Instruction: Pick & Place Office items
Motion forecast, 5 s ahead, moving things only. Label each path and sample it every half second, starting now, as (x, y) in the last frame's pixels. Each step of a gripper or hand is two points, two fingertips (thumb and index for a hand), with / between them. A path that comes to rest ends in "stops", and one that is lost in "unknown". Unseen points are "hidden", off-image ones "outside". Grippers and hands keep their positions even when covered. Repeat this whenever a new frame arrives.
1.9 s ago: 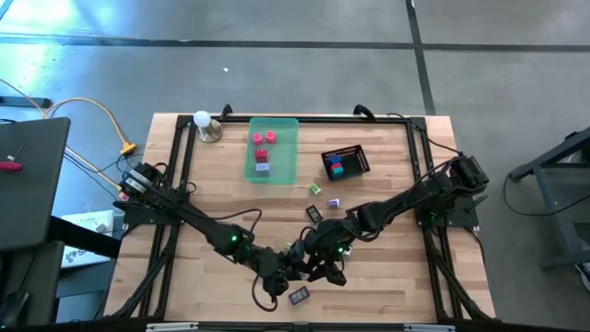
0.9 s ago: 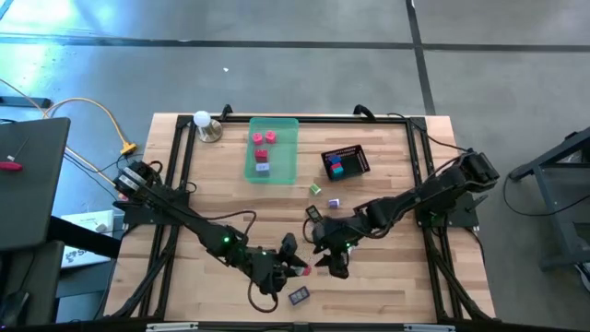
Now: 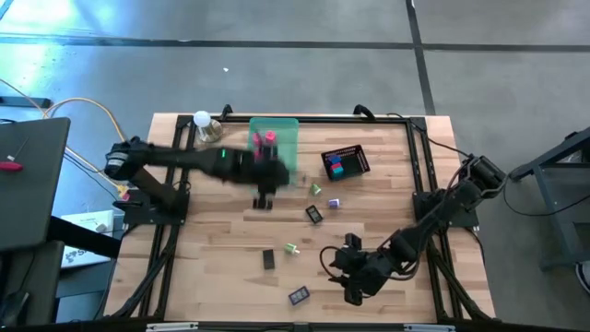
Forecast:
robot's left gripper: (281, 172)/(281, 180) (269, 140)/(271, 146) (278, 147)/(280, 153) (276, 150)/(279, 157) (277, 147)/(280, 155) (272, 140)/(276, 148) (266, 192)/(267, 201) (258, 230)/(255, 242) (255, 243)/(246, 253) (273, 254)/(266, 264) (274, 255)/(267, 269)

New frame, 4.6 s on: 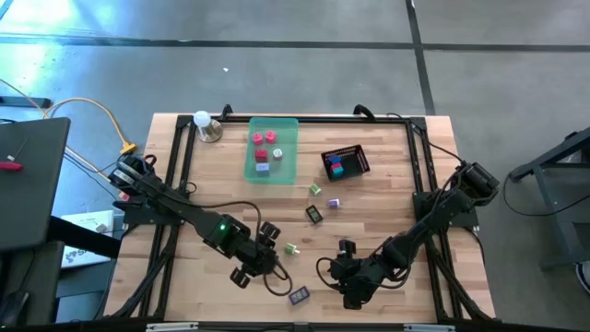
robot's left gripper: (275, 255)/(268, 266) (275, 255)/(266, 272) (278, 253)/(264, 271) (274, 256)/(259, 271) (275, 254)/(260, 268) (276, 254)/(259, 264) (276, 255)/(258, 262) (270, 257)/(262, 261) (271, 250)/(263, 255) (288, 228)/(282, 236) (297, 225)/(293, 233)
robot's right gripper: (329, 285)/(328, 273) (329, 285)/(328, 273) (329, 285)/(328, 273) (329, 285)/(328, 273) (328, 284)/(327, 272) (327, 284)/(326, 272) (322, 280)/(322, 268) (321, 279)/(321, 267) (320, 280)/(320, 269) (304, 268)/(307, 257) (293, 250)/(297, 240)

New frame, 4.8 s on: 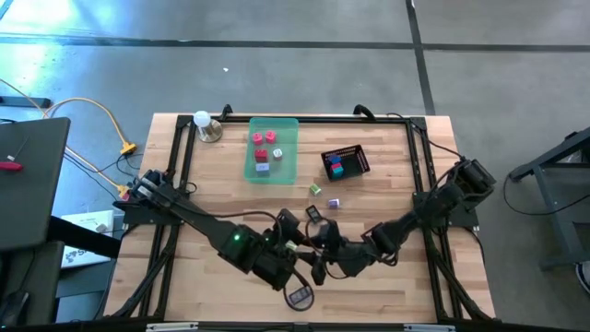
robot's left gripper: (296, 226)/(291, 234) (295, 224)/(291, 233) (295, 225)/(290, 234) (295, 227)/(290, 236) (290, 237)/(285, 247) (253, 238)/(246, 250) (246, 226)/(240, 239) (248, 210)/(243, 222) (252, 198)/(246, 209) (254, 187)/(248, 198) (255, 192)/(249, 202)
robot's right gripper: (295, 253)/(299, 244) (293, 243)/(297, 233) (294, 243)/(297, 237) (295, 245)/(296, 242) (302, 242)/(303, 239) (335, 221)/(336, 219) (351, 186)/(352, 183) (355, 165)/(354, 162) (365, 158)/(364, 155) (359, 154)/(357, 152) (361, 150)/(360, 148)

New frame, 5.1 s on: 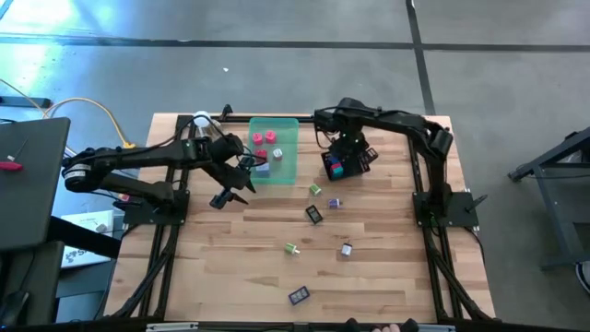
human hand on the right: (375, 330)/(385, 328) (365, 329)/(376, 325) (360, 329)/(366, 324) (359, 329)/(363, 321) (357, 330)/(365, 322) (359, 330)/(367, 322) outside outside outside outside outside
robot's left gripper: (255, 193)/(248, 203) (254, 198)/(247, 208) (254, 202)/(246, 212) (254, 203)/(246, 212) (254, 203)/(246, 212) (254, 202)/(246, 212) (254, 202)/(246, 212) (254, 202)/(246, 212) (254, 202)/(247, 212) (251, 211)/(244, 221) (244, 231)/(235, 240)
robot's right gripper: (362, 151)/(360, 149) (355, 155)/(354, 153) (355, 159)/(353, 157) (353, 157)/(350, 154) (351, 157)/(349, 153) (351, 157)/(349, 152) (355, 153)/(353, 149) (360, 153)/(359, 148) (366, 150)/(366, 145) (360, 163)/(364, 159) (334, 198)/(337, 193)

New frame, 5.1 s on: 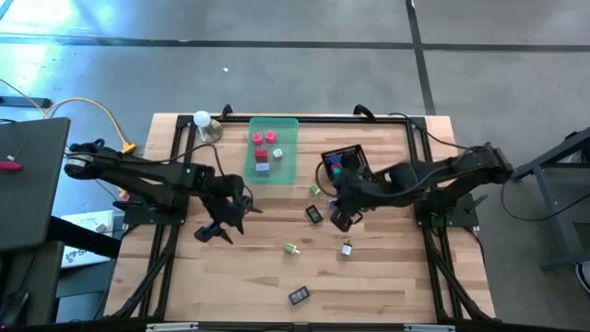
robot's right gripper: (332, 202)/(335, 196) (336, 231)/(348, 218) (344, 271)/(357, 257) (333, 254)/(350, 249) (342, 254)/(359, 249) (339, 251)/(355, 246) (339, 251)/(356, 247) (337, 253)/(354, 251) (342, 253)/(353, 251) stops

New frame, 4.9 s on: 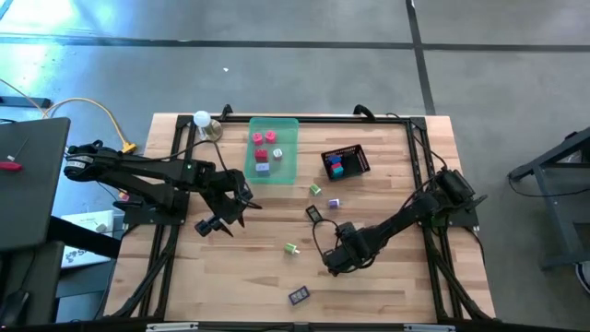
robot's left gripper: (243, 227)/(233, 236) (246, 226)/(237, 236) (247, 226)/(238, 235) (252, 227)/(243, 236) (263, 246)/(253, 256) (276, 245)/(270, 258) (278, 245)/(273, 259) (280, 241)/(272, 263) (288, 237)/(284, 258) (289, 240)/(280, 263) (290, 247)/(279, 267)
robot's right gripper: (344, 252)/(350, 250) (334, 245)/(341, 243) (320, 247)/(326, 244) (305, 250)/(309, 245) (302, 252)/(305, 246) (297, 267)/(298, 259) (296, 265)/(297, 257) (295, 263)/(295, 254) (290, 254)/(290, 246) (290, 257)/(290, 249) (292, 268)/(291, 260)

